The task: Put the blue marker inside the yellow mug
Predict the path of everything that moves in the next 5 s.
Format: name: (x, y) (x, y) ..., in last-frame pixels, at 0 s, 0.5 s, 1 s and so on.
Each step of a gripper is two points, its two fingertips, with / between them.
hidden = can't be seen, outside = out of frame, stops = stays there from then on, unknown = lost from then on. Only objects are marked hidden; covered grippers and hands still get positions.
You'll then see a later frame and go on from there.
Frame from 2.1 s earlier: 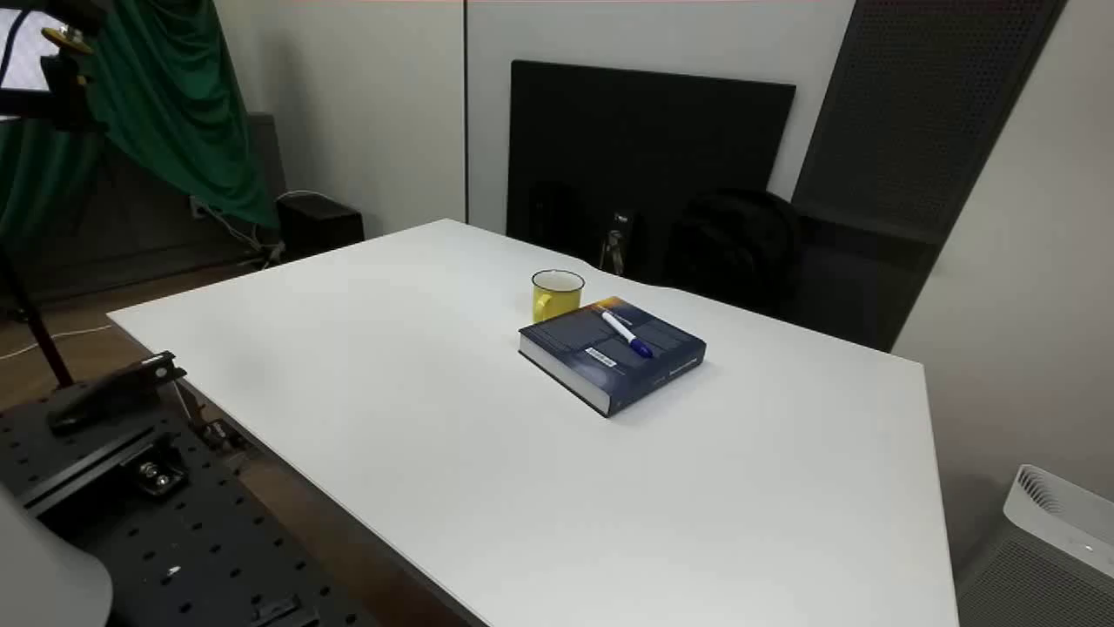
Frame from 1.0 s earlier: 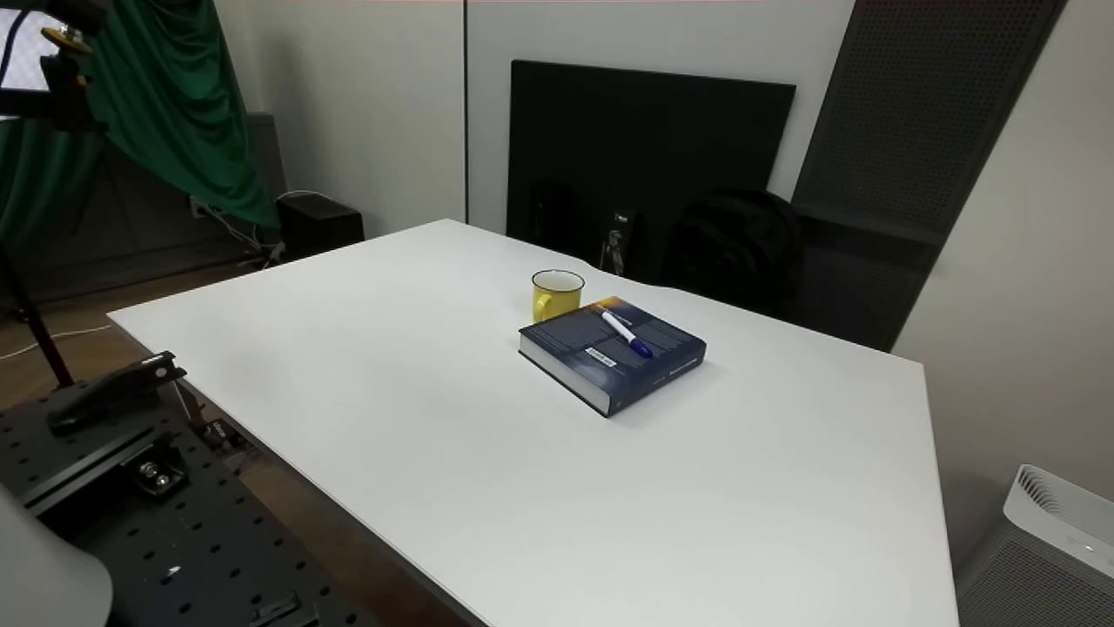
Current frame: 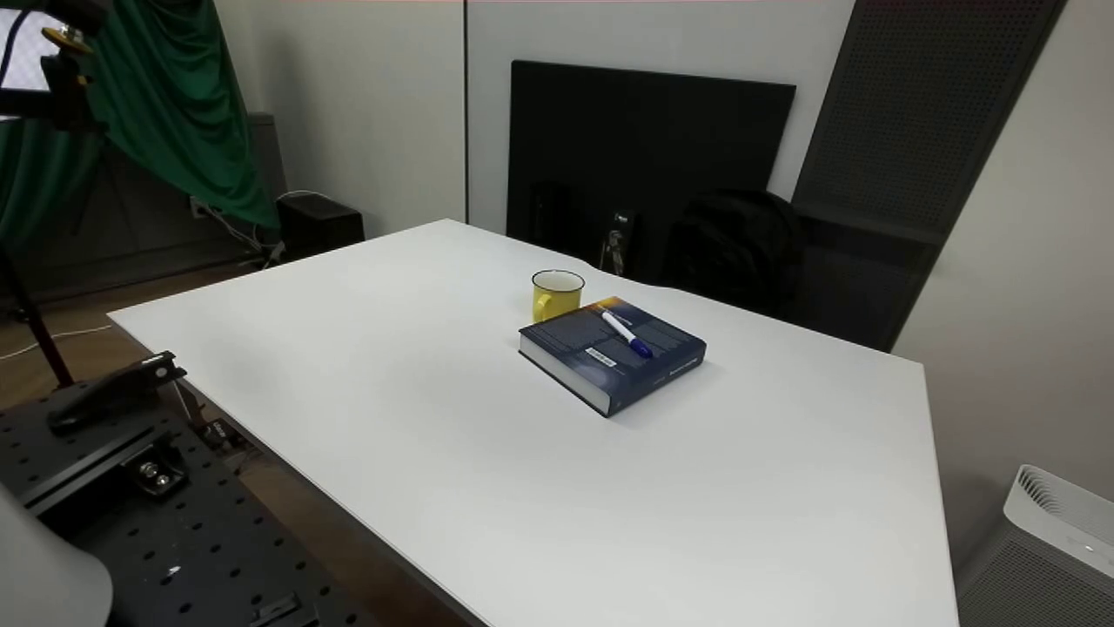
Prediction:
gripper: outside outside outside (665, 11)/(557, 20) (773, 172)/(689, 191) (761, 265)/(699, 269) (737, 264)/(688, 266) (730, 262)/(683, 261) (729, 264)/(682, 264) (692, 299)/(651, 303) (677, 321)/(638, 331)

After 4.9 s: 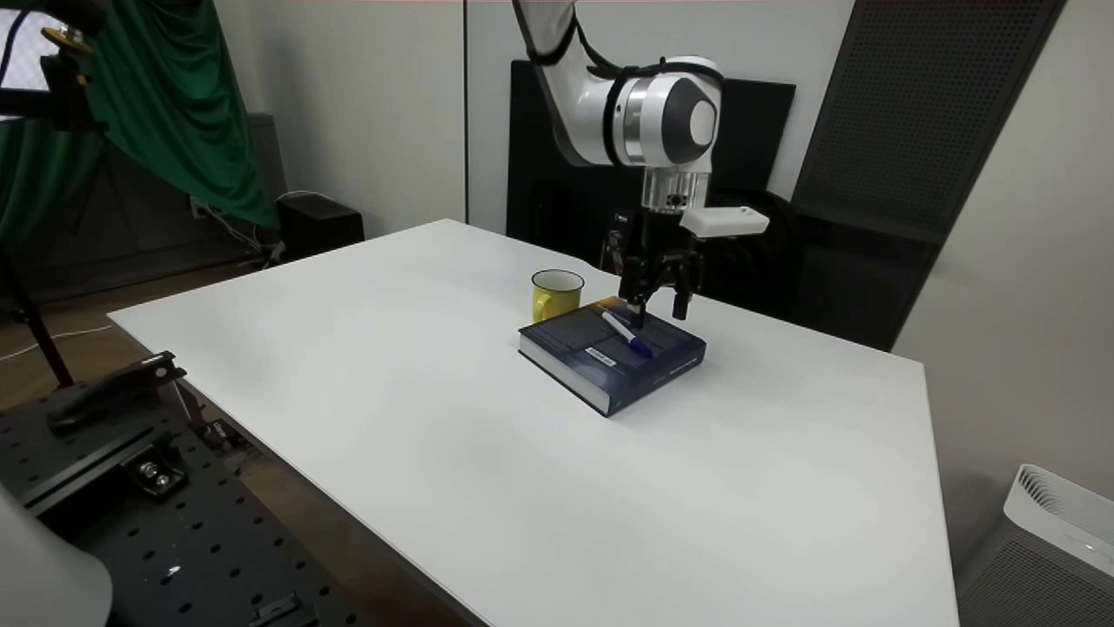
blue and white marker: (627, 334) (627, 334) (627, 334) (627, 334) (627, 334) (627, 336) (644, 340) (661, 320) (647, 279) (614, 241) (581, 204)
gripper: (679, 318)/(641, 327) (673, 324)/(632, 334) (657, 312)/(617, 321) (636, 323)/(596, 332) (625, 321)/(586, 330) (616, 326)/(597, 330) (630, 338)/(619, 340) (660, 323)/(649, 324) (639, 278)/(628, 278) (605, 222)/(595, 222) (564, 192)/(556, 191)

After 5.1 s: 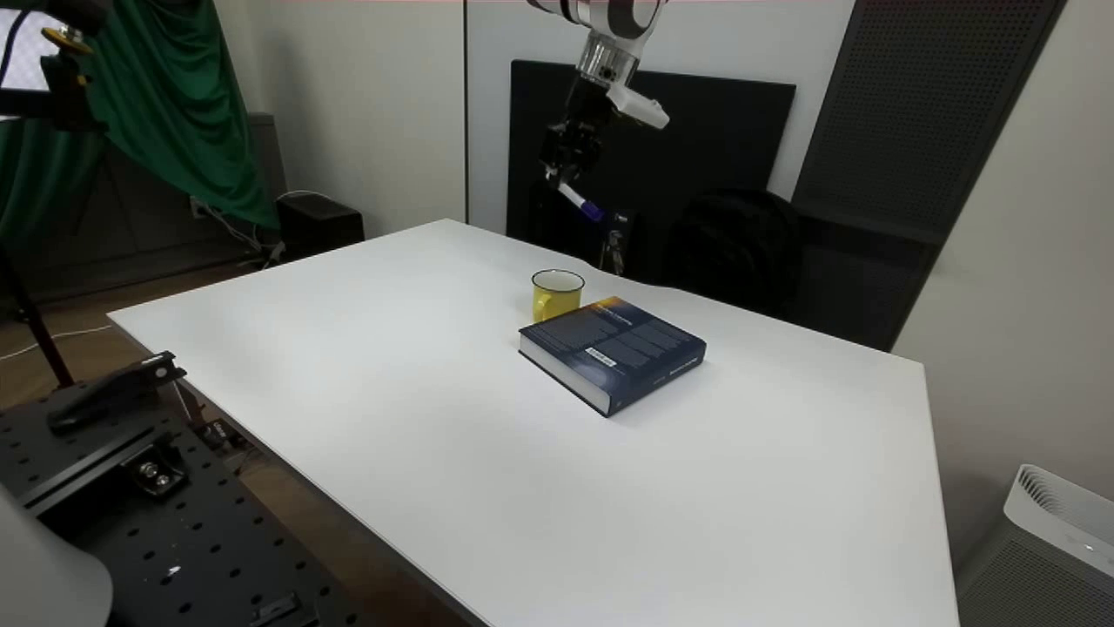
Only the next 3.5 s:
blue and white marker: (576, 199) (549, 224) (526, 233) (531, 245) (537, 262) (543, 272) (548, 280) (554, 287)
gripper: (561, 191)/(553, 190) (531, 211)/(525, 209) (510, 218)/(507, 219) (516, 230)/(515, 234) (519, 248)/(519, 253) (533, 256)/(532, 261) (541, 255)/(541, 268) (579, 237)/(584, 252)

